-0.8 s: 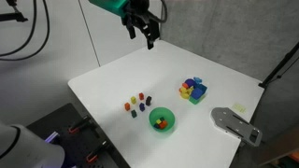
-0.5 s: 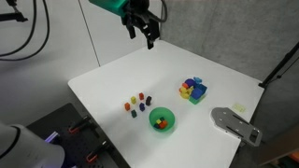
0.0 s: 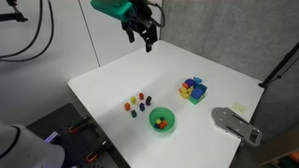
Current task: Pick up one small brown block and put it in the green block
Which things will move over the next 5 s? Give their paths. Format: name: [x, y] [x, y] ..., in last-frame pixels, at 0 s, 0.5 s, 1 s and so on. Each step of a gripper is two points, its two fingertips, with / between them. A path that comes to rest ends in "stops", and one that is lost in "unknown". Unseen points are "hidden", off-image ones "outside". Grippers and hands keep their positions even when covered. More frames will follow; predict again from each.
small brown block: [149, 98] [149, 98] [149, 98] [149, 98] [149, 98] [149, 98] [149, 98] [150, 98] [153, 95] [157, 97] [161, 110]
gripper: [148, 52]/[133, 43] [149, 59]/[136, 52] [149, 73]/[138, 66] [149, 84]/[139, 77] [152, 90]/[142, 84] [153, 99]/[144, 92] [153, 104]/[144, 97] [152, 101]/[148, 99] [154, 97]/[151, 95] [159, 96]/[156, 94] [164, 112]/[161, 109]

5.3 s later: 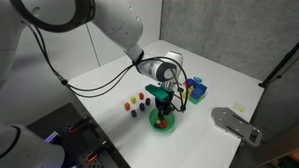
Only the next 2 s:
small brown block: [162, 118] [164, 126] stops
gripper: [163, 120]/[160, 117] [163, 121]/[156, 114] [158, 107]/[148, 99] [160, 81]/[150, 73] [157, 62]/[146, 54]

